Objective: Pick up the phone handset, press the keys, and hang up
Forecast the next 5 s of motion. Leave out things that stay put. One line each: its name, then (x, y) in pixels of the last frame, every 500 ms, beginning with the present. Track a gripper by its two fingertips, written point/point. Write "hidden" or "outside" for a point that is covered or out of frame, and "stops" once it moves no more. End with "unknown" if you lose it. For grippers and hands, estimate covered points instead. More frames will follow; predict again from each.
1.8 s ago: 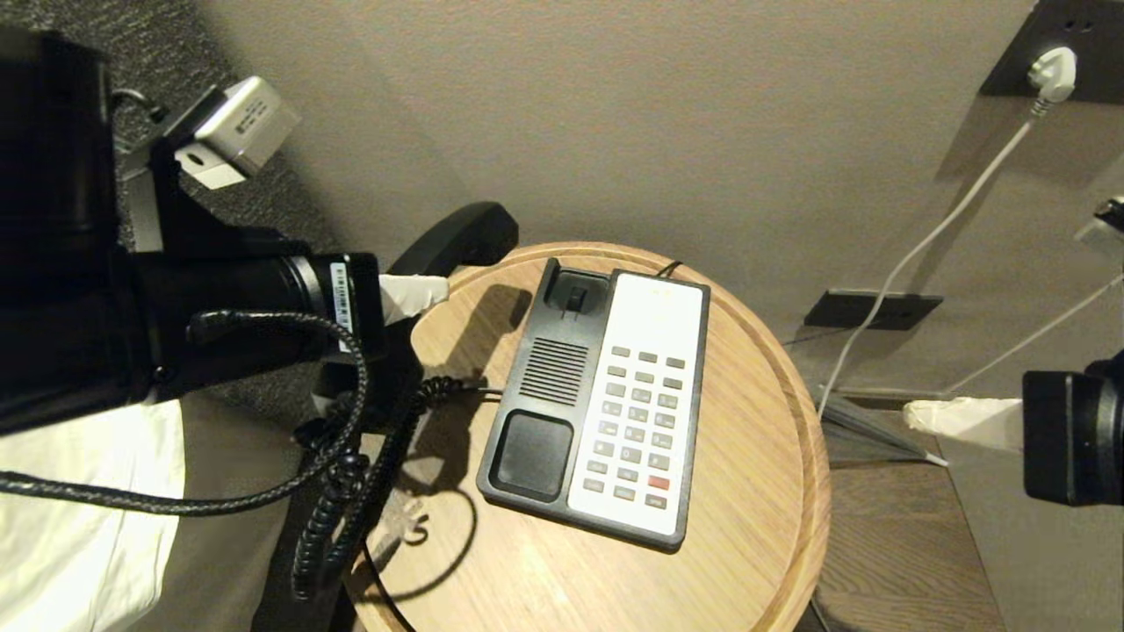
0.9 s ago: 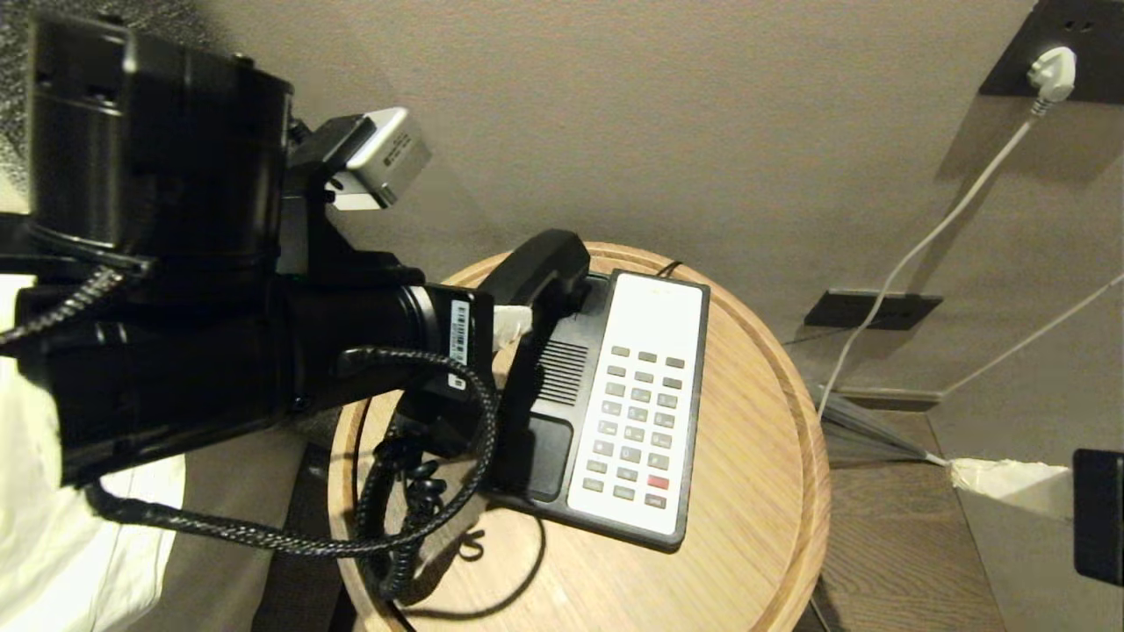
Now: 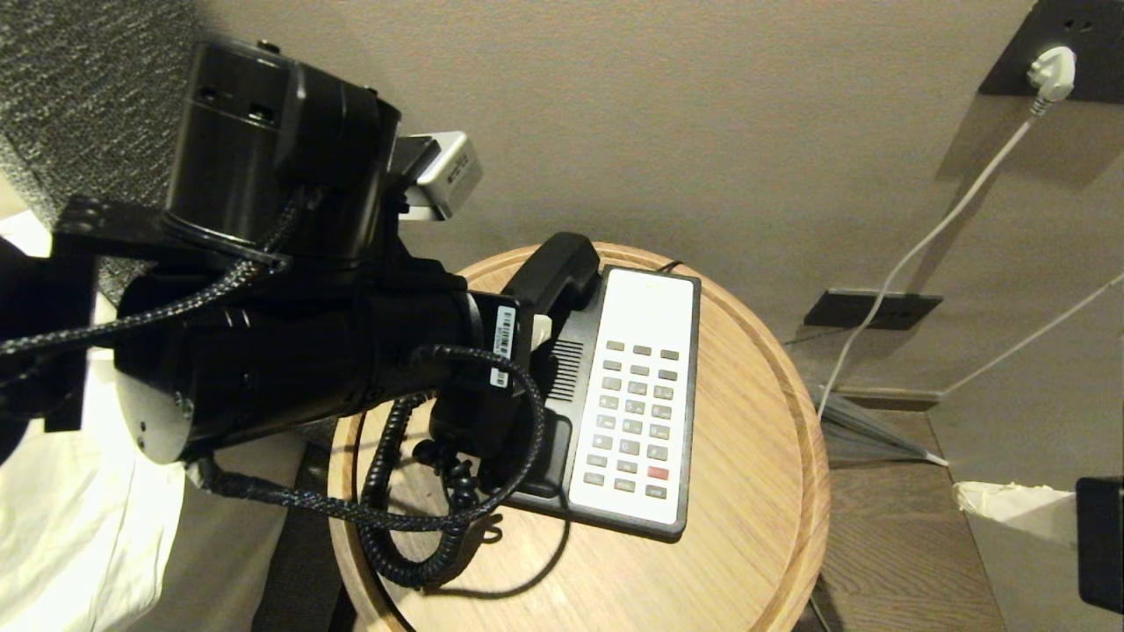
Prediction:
black phone handset: (516, 344) (523, 335) (534, 345) (545, 362) (551, 370) stops
robot's left gripper: (498, 330)/(542, 339) (502, 320)/(548, 328) (517, 327)/(564, 333) (524, 338)/(572, 343) (532, 359)/(579, 366) (534, 370)/(581, 377) (539, 373)/(585, 380) (528, 375)/(594, 385) (500, 355)/(604, 365) (397, 324)/(451, 312) (162, 380)/(163, 376)
robot's right gripper: (941, 491)/(944, 491) (941, 498)/(944, 497) (943, 505)/(946, 504) (944, 506)/(946, 506) (941, 509)/(944, 509) (941, 513)/(943, 513) (941, 516)/(943, 516) (941, 518)/(943, 518) (942, 523)/(945, 523) (907, 472)/(909, 472) (798, 436)/(800, 436)

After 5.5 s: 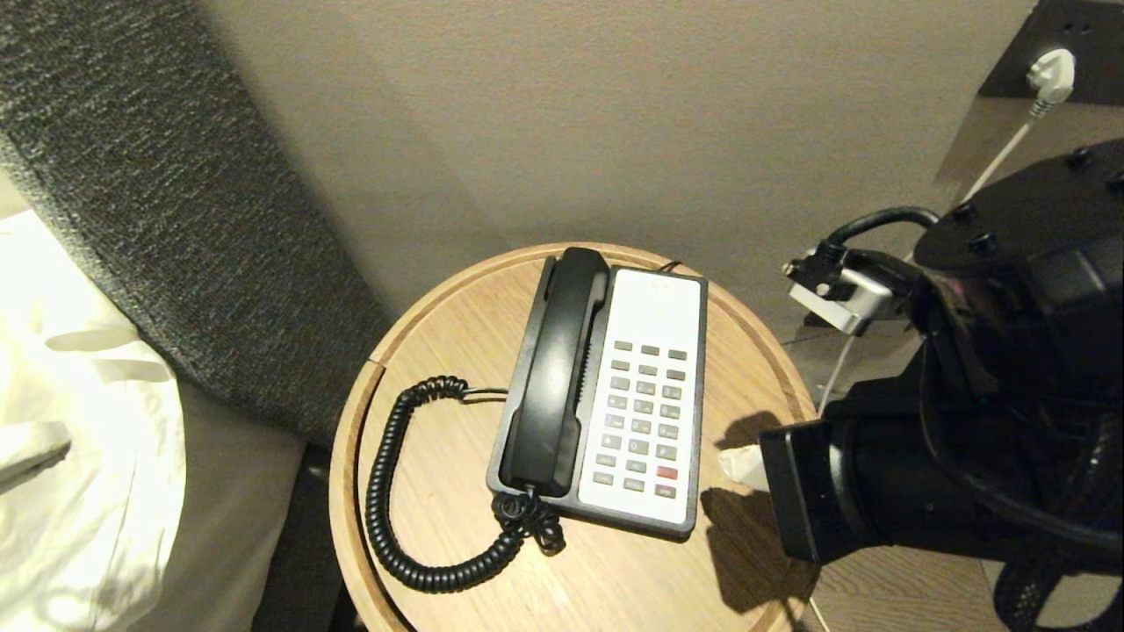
robot's left gripper: (66, 438)/(65, 434) (64, 467)/(63, 464) (69, 477)/(68, 474) (78, 489)/(77, 486) (74, 489)/(73, 486) (73, 495)/(72, 492) (70, 497)/(69, 494) (89, 513)/(89, 510) (43, 534)/(44, 531) outside outside
robot's right gripper: (712, 466)/(715, 465) (679, 484)/(682, 484) (673, 491)/(676, 490) (660, 491)/(662, 490) (658, 495)/(660, 494) (657, 494)/(660, 493) (661, 491)/(663, 490) (680, 482)/(683, 481) (693, 467)/(695, 467) (720, 459)/(722, 458) (742, 454)/(745, 454)

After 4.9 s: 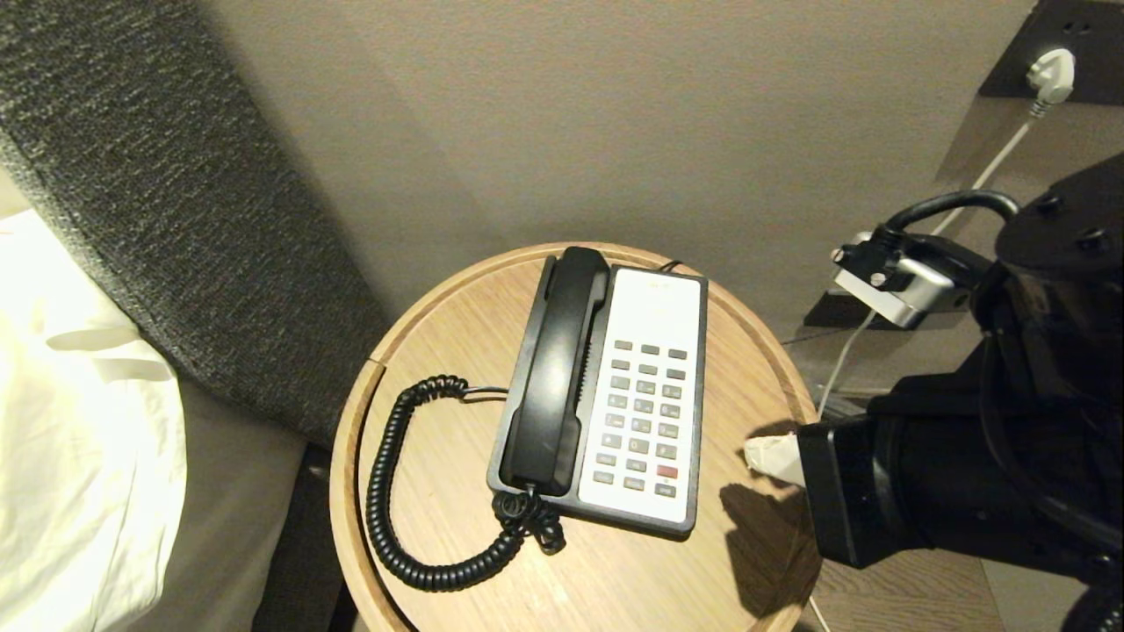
robot's right gripper: (739, 454)/(742, 454) (764, 465)/(767, 464) (783, 474)/(786, 473) (882, 449)/(884, 449) (1121, 524)/(1122, 524) (1120, 629)/(1122, 628) outside outside outside stops

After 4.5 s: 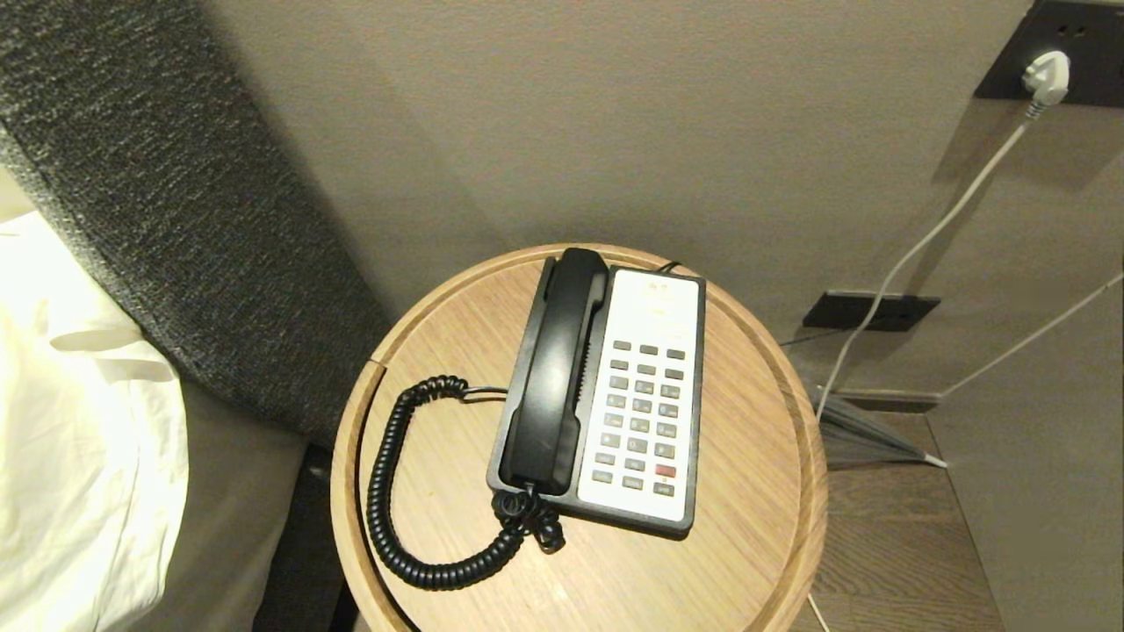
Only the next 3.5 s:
black phone handset: (557, 370) (557, 372) (558, 373) (559, 375) (559, 384) (559, 394) stops
phone base with white keypad: (599, 397) (598, 397) (596, 398) (595, 399) (593, 407) (591, 416) (590, 425) (590, 425)

